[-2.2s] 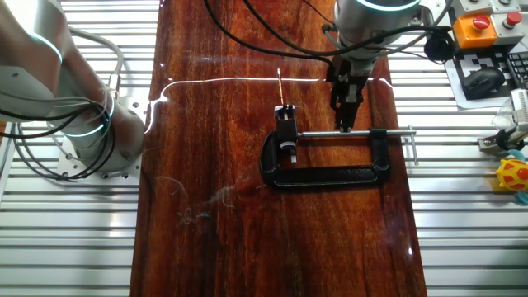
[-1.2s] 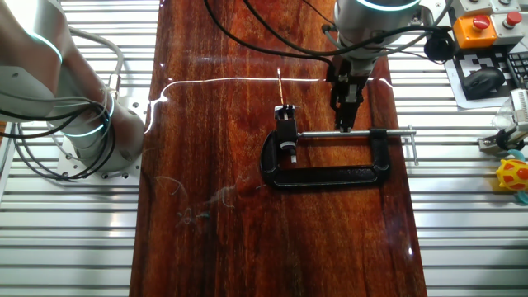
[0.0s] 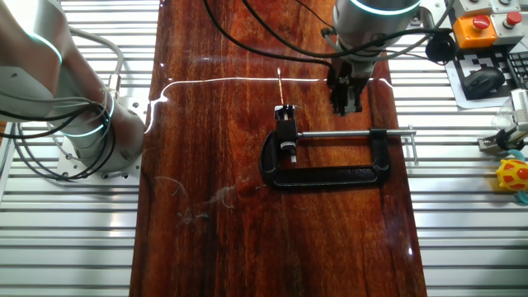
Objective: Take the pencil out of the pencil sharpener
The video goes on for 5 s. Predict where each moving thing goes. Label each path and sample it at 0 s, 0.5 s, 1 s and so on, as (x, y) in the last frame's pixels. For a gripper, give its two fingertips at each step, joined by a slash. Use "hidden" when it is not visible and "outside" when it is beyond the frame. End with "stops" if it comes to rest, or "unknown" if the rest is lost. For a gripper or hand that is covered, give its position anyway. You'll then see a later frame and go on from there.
gripper: (335, 101)/(337, 114) (336, 108)/(336, 108) (336, 108)/(336, 108) (336, 108)/(336, 108) (336, 108)/(336, 108) (336, 108)/(336, 108) (336, 108)/(336, 108) (338, 114)/(338, 114) (364, 143)/(364, 143) (371, 153)/(371, 153) (372, 153)/(372, 153)

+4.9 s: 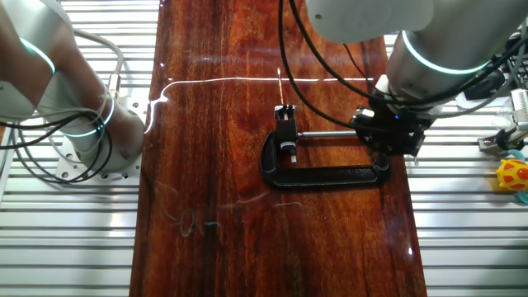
gripper: (372, 153)/(372, 153) (371, 147)/(371, 147) (348, 107)/(348, 107) (346, 99)/(346, 99) (337, 90)/(339, 91) (306, 75)/(323, 81) (306, 76)/(324, 80) (299, 68)/(316, 72) (290, 68)/(307, 71) (291, 68)/(308, 71) (277, 71)/(302, 75)

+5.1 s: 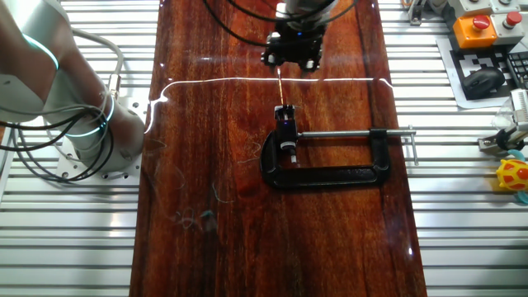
thin copper-colored pencil: (281, 97) (281, 97) (281, 97) (281, 97) (281, 97) (281, 97) (281, 97) (281, 97) (282, 93) (283, 86) (283, 77)
gripper: (275, 71)/(300, 75) (274, 75)/(299, 79) (273, 75)/(298, 79) (270, 80)/(295, 82) (266, 85)/(290, 86) (268, 86)/(284, 86) (269, 85)/(285, 85) (277, 83)/(280, 83) (279, 77)/(282, 77) (280, 66)/(283, 66) (283, 57)/(285, 57)

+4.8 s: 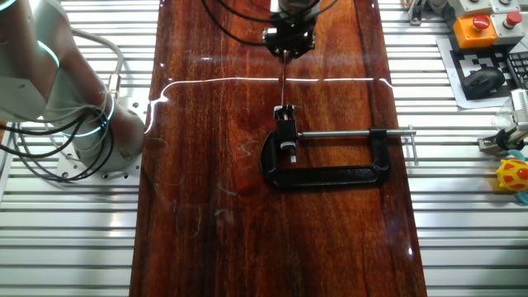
thin copper-colored pencil: (284, 81) (282, 72) (288, 70) (293, 69) (293, 70) (293, 71) (295, 75) stops
gripper: (283, 60)/(285, 61) (285, 52)/(287, 52) (291, 49)/(293, 49) (296, 53)/(298, 53) (296, 52)/(298, 53) (295, 54)/(297, 54) (295, 59)/(297, 59) (295, 57)/(301, 58) (288, 56)/(309, 62) stops

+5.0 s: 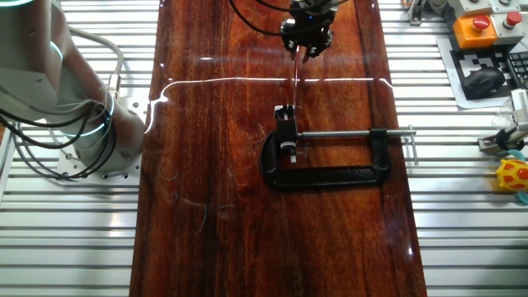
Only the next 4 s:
gripper: (289, 56)/(309, 62) (289, 56)/(309, 62) (293, 58)/(300, 60) (287, 59)/(287, 59) (296, 71)/(296, 71) (301, 76)/(301, 76) (301, 75)/(301, 75) (316, 85)/(316, 85) (325, 89)/(325, 89)

